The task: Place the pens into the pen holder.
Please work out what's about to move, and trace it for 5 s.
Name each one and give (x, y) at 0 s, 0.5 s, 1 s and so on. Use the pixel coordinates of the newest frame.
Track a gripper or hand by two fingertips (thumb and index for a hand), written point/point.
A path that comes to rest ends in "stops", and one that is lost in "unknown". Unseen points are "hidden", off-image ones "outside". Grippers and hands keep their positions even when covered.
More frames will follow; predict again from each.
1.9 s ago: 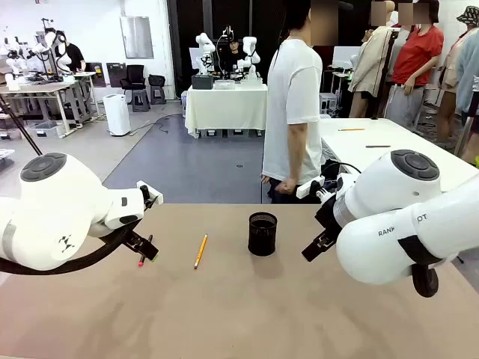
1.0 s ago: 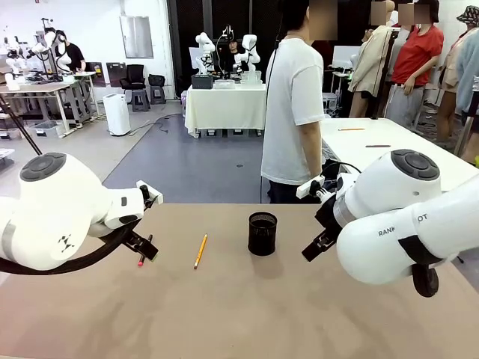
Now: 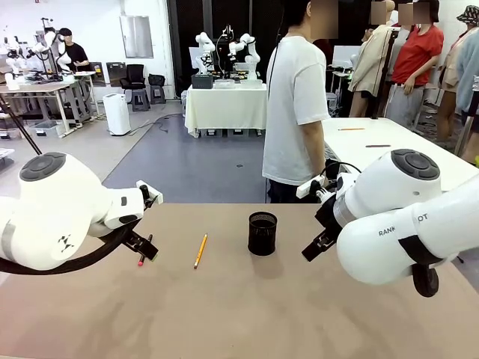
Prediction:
hand on the left: (326, 185)/(323, 192) (326, 185)/(323, 192) (326, 186)/(323, 192) (327, 189)/(322, 193) (327, 191)/(321, 195) (326, 192)/(320, 196) (326, 191)/(321, 195) (327, 192)/(322, 196) (329, 193)/(323, 197) (326, 196)/(319, 199) (315, 197)/(308, 199)
robot's left gripper: (153, 258)/(129, 242) (153, 258)/(129, 242) (168, 266)/(146, 251) (143, 239)/(127, 227) (115, 192)/(98, 180) (99, 165)/(81, 152) (95, 151)/(76, 138) (94, 151)/(74, 139) (93, 133)/(74, 122) (97, 135)/(79, 125) (97, 135)/(78, 125)
robot's right gripper: (329, 240)/(305, 257) (329, 240)/(305, 257) (318, 244)/(294, 260) (326, 219)/(309, 232) (362, 177)/(350, 187) (398, 144)/(388, 152) (409, 137)/(400, 146) (410, 139)/(406, 148) (422, 143)/(420, 152) stops

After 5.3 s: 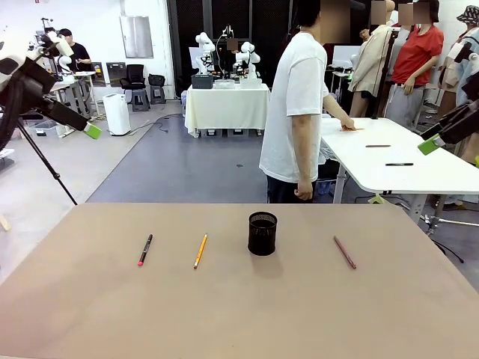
yellow pencil: (351, 129) (352, 119) (348, 117) (344, 120) hidden hidden hidden hidden hidden (339, 126) (341, 126)
black pen with pink end: (399, 165) (399, 165) (399, 165) (399, 165) hidden hidden hidden hidden hidden hidden (339, 123)
hand on the left: (309, 197)/(301, 199) (334, 160)/(330, 164) (351, 122)/(350, 127) (350, 123)/(349, 129) (351, 128)/(353, 134) (353, 133)/(357, 139) (356, 125)/(360, 130) (359, 132)/(362, 138) (368, 143)/(371, 150) (360, 139)/(363, 145) (349, 129)/(351, 134)
hand on the right: (347, 129)/(355, 129) (348, 120)/(352, 118) (341, 117)/(344, 117) (340, 120)/(344, 122) (348, 124)/(352, 127) (355, 129)/(360, 132) (347, 126)/(352, 130) (340, 129)/(343, 133) (333, 128)/(335, 133) (334, 126)/(336, 130) (335, 123)/(338, 124)
robot's right gripper: (423, 142)/(419, 151) (423, 142)/(419, 151) (395, 165)/(381, 171) (385, 199)/(360, 209) (378, 214)/(351, 222) (373, 220)/(345, 226) (363, 227)/(334, 230) (361, 241)/(332, 242) (359, 248)/(330, 248) (351, 247)/(332, 248) (343, 247)/(339, 247)

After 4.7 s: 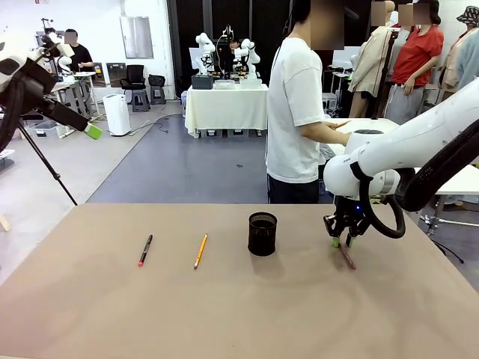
brown pen: (345, 253) (346, 254) (342, 240) (344, 204) (361, 172) (382, 157) (398, 156) (404, 156) stops
yellow pencil: (339, 126) (343, 126) (334, 128) (307, 141) (289, 152) (293, 157) (304, 159) (299, 160) (286, 161) (263, 194) (251, 214)
brown pen: hidden hidden (326, 129) (302, 142) (277, 152) (259, 176) (258, 215) (261, 232) stops
black pen with pink end: hidden (339, 123) (325, 131) (302, 144) (289, 153) (295, 156) (305, 156) (302, 157) (290, 159) (299, 162) (303, 163)
hand on the left: (357, 138)/(360, 144) (344, 123)/(345, 128) (331, 128)/(332, 133) (305, 139)/(307, 144) (274, 146)/(276, 151) (253, 163)/(255, 170) (255, 198)/(254, 203) (269, 190)/(268, 195) (284, 153)/(285, 157) (261, 182)/(261, 189) (245, 197)/(251, 195)
hand on the right: (335, 125)/(336, 129) (335, 121)/(339, 121) (325, 126)/(329, 128) (305, 140)/(302, 146) (290, 150)/(282, 157) (295, 153)/(285, 161) (306, 155)/(297, 163) (302, 157)/(293, 165) (289, 159)/(280, 167) (297, 160)/(292, 167) (301, 160)/(299, 167)
robot's right gripper: (348, 247)/(335, 247) (342, 247)/(339, 247) (334, 230)/(331, 229) (328, 189)/(326, 188) (353, 159)/(352, 159) (377, 145)/(376, 145) (401, 143)/(401, 143) stops

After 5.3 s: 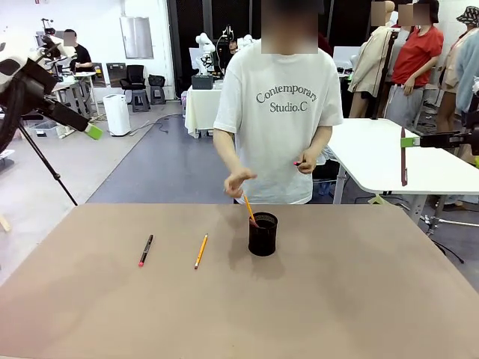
brown pen: (403, 156) (403, 156) (403, 156) (403, 156) (403, 156) (403, 156) (403, 156) (392, 156) (352, 166) (317, 178) (301, 184)
black pen with pink end: (302, 163) (291, 160) (279, 179) (265, 221) (261, 233) stops
hand on the left: (242, 192)/(256, 176) (285, 158)/(288, 162) (276, 170)/(277, 174) (266, 183)/(269, 188) (281, 172)/(289, 174) (269, 182)/(276, 184) (236, 188)/(235, 191) outside outside outside outside
hand on the right: (300, 159)/(299, 167) (294, 159)/(291, 166) (297, 165)/(299, 176) (307, 173)/(311, 185) (315, 180)/(319, 191) (321, 196)/(325, 204) outside outside outside outside outside
robot's right gripper: (401, 144)/(400, 144) (401, 144)/(400, 144) (401, 144)/(400, 144) (401, 144)/(400, 144) (401, 144)/(400, 144) (401, 144)/(400, 144) (401, 144)/(400, 144) (392, 143)/(392, 143) (347, 155)/(347, 156) (310, 171)/(310, 172) (296, 173)/(296, 174)

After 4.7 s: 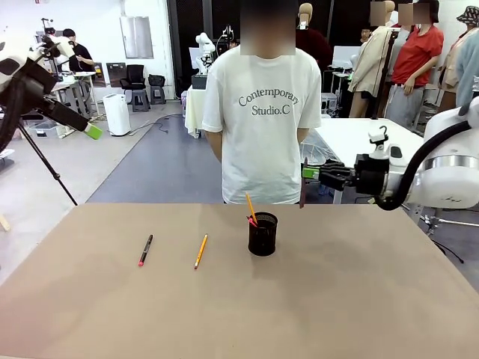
brown pen: (304, 183) (299, 184) (296, 186) (281, 194) (272, 205) (268, 225) stops
robot's right gripper: (301, 172)/(301, 173) (298, 173)/(297, 174) (294, 176)/(294, 177) (277, 184)/(277, 185) (270, 191)/(270, 192) (269, 192)/(268, 196) (272, 190)/(270, 199) (272, 191)/(271, 202) (272, 185)/(274, 192) (282, 169)/(285, 176) (308, 140)/(315, 150)

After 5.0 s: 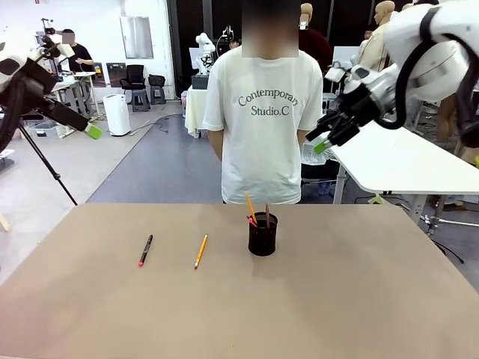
robot's left gripper: (97, 135)/(78, 125) (97, 135)/(78, 125) (97, 135)/(78, 125) (97, 135)/(78, 125) (97, 135)/(78, 125) (97, 135)/(78, 125) (112, 175)/(83, 162) (133, 201)/(103, 190) (134, 205)/(103, 193) (164, 233)/(134, 225) (190, 220)/(162, 215)
robot's right gripper: (308, 140)/(315, 150) (339, 125)/(348, 134) stops

